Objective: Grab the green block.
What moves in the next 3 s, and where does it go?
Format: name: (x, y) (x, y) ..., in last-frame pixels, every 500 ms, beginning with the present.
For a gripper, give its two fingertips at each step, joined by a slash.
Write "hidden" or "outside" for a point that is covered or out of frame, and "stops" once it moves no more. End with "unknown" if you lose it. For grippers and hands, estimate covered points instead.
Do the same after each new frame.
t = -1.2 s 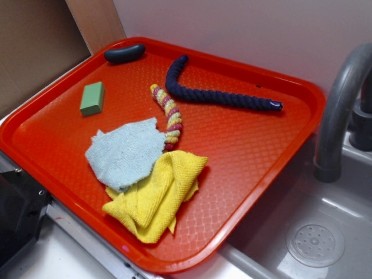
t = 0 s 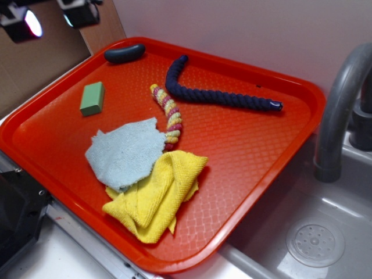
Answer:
green block: (92, 99) (92, 99) (92, 99) (92, 99) (91, 99) (85, 89) (66, 34)
robot's right gripper: (37, 29)/(83, 17) (55, 56)/(96, 40) (61, 80)/(100, 66) (74, 95)/(110, 82) (81, 102)/(111, 92) (81, 100)/(107, 95) (72, 35)/(98, 30)

